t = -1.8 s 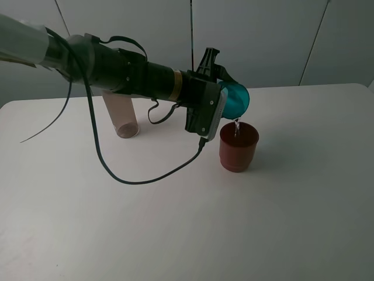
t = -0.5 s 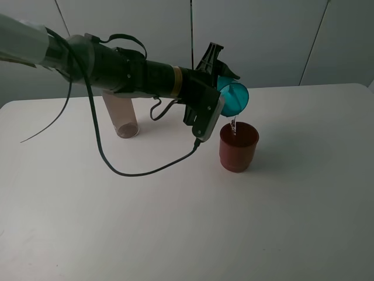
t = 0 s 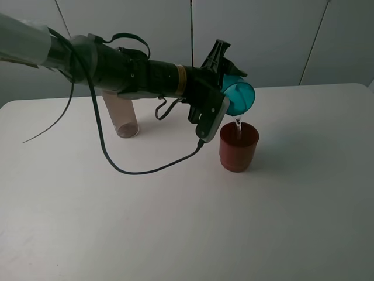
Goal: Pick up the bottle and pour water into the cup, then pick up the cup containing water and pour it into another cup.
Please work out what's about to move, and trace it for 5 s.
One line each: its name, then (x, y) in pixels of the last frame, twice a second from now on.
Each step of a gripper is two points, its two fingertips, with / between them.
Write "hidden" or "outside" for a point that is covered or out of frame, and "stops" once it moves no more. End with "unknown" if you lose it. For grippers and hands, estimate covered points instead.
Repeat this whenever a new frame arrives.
teal translucent cup: (237, 95) (239, 94) (238, 96) (238, 97) (231, 79) (225, 60) (215, 69) (203, 92) (194, 111) (193, 114) (189, 117)
black robot gripper: (247, 75)/(234, 104) (251, 73)/(235, 101) (254, 75)/(235, 100) (256, 77)/(235, 99) (239, 66)/(235, 89) (221, 55)/(235, 78) (210, 65)/(229, 87) (201, 87)/(220, 106) (195, 104)/(212, 121) (194, 107)/(211, 124) (190, 109)/(207, 125)

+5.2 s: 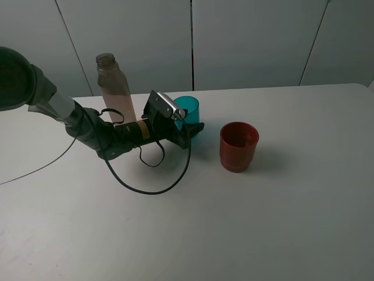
black robot gripper: (188, 109)/(205, 125) (189, 110)/(206, 126) (189, 111)/(208, 129) (190, 104)/(209, 123) (192, 81)/(212, 101) (192, 46)/(215, 65) (179, 0)/(203, 14) outside outside outside outside

